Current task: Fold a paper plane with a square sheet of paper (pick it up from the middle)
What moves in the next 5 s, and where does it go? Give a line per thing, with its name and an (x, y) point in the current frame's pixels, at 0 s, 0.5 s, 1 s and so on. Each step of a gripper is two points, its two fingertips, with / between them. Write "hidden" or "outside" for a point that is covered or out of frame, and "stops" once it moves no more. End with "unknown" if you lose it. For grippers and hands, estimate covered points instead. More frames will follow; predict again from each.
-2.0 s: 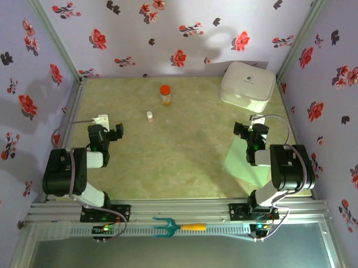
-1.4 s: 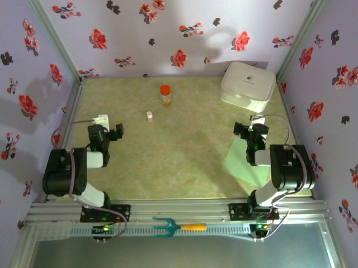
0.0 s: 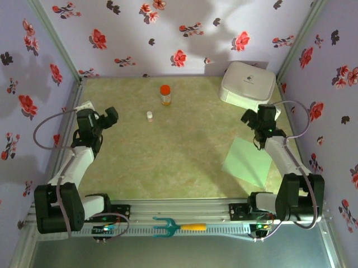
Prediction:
light green square paper: (248, 161) (245, 160) (237, 158) (216, 152) (211, 151) (209, 150) (197, 154) (195, 154) (190, 154) (184, 155) (184, 155)
robot's left gripper: (94, 118)/(111, 110) (122, 122)/(138, 116) (125, 123)/(141, 119) (125, 123)/(141, 119) (139, 127)/(155, 125) (149, 134)/(166, 133) (142, 125)/(161, 122) (140, 134)/(158, 132) (146, 134)/(162, 131) (161, 143)/(175, 141) (178, 150)/(193, 150)
robot's right gripper: (250, 116)/(266, 127) (242, 140)/(254, 153) (227, 140)/(240, 152) (199, 137)/(212, 146) (209, 133)/(223, 141) (207, 138)/(219, 146) (197, 140)/(207, 151) (197, 140)/(208, 149) (191, 143)/(202, 153) (199, 136)/(209, 147) (215, 142)/(227, 154)

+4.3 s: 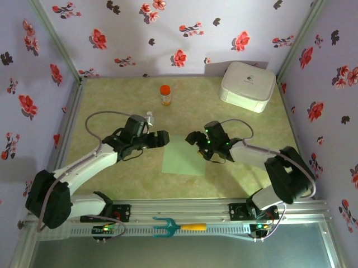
light green square paper: (184, 155) (184, 155) (184, 155) (184, 155) (184, 155) (184, 155) (184, 155) (184, 155) (184, 154) (190, 147) (196, 143)
robot's left gripper: (153, 139)/(168, 137) (173, 147)/(188, 147) (176, 152)/(191, 152) (177, 152)/(193, 152) (177, 152)/(194, 152) (177, 153)/(193, 154) (177, 153)/(193, 154) (179, 153)/(192, 154) (181, 152)/(190, 152) (187, 146)/(194, 145) (193, 139)/(198, 136)
robot's right gripper: (188, 141)/(198, 151) (212, 140)/(224, 152) (218, 143)/(232, 155) (216, 142)/(230, 154) (216, 142)/(230, 154) (215, 143)/(229, 155) (215, 143)/(229, 155) (215, 143)/(229, 155) (219, 140)/(233, 152) (226, 136)/(239, 149) (222, 135)/(234, 146)

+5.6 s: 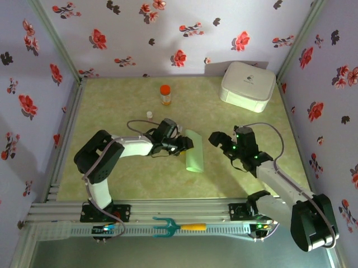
robot's left gripper: (188, 150)/(193, 147) (184, 151)/(194, 148) (176, 152)/(186, 150) stops
robot's right gripper: (211, 138)/(222, 147) (210, 136)/(220, 145) (209, 137)/(219, 145) (206, 140)/(217, 149) (206, 140)/(216, 149) (206, 140)/(217, 149) (206, 140)/(217, 150) (206, 140)/(217, 150) (206, 141)/(217, 150) (206, 141)/(217, 150) (206, 145)/(211, 149)

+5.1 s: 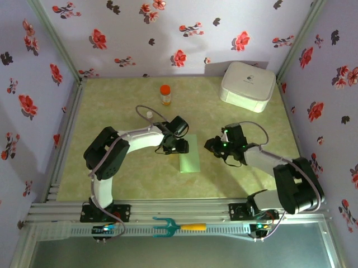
robot's left gripper: (175, 152)/(185, 151) (175, 152)/(185, 151) (175, 152)/(185, 151) (175, 151)/(186, 150) (177, 134)/(177, 134) (185, 139)/(185, 139) (185, 141)/(186, 141) (185, 144)/(185, 144) (185, 147)/(185, 147) (182, 151)/(182, 151) (182, 146)/(183, 146)
robot's right gripper: (205, 146)/(207, 149) (196, 149)/(197, 149) (193, 151)/(194, 151) stops

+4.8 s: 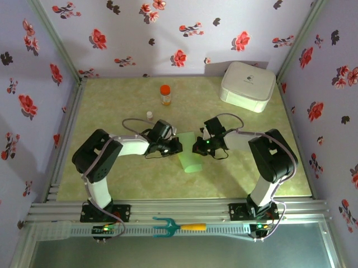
robot's left gripper: (182, 150)/(182, 150) (181, 147)/(181, 147) (181, 145)/(181, 145) (179, 142)/(179, 142) (175, 137)/(175, 137) (174, 135)/(175, 135) (172, 133)/(172, 133) (184, 139)/(184, 139) (184, 152)/(185, 151) (182, 154)/(183, 154) (185, 155)/(186, 155)

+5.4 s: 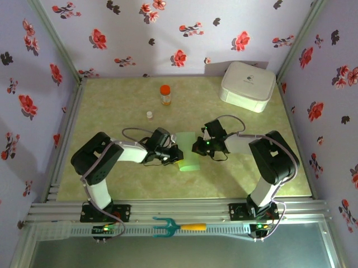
robot's left gripper: (184, 159)/(184, 159) (186, 161)/(187, 161) (184, 164)/(185, 164) (184, 169)/(184, 169) (184, 172)/(185, 172) (182, 174)/(183, 174) (183, 151)/(185, 151) (183, 157)/(184, 157) (185, 147)/(187, 146) (181, 149)/(182, 149) (182, 142)/(183, 141)

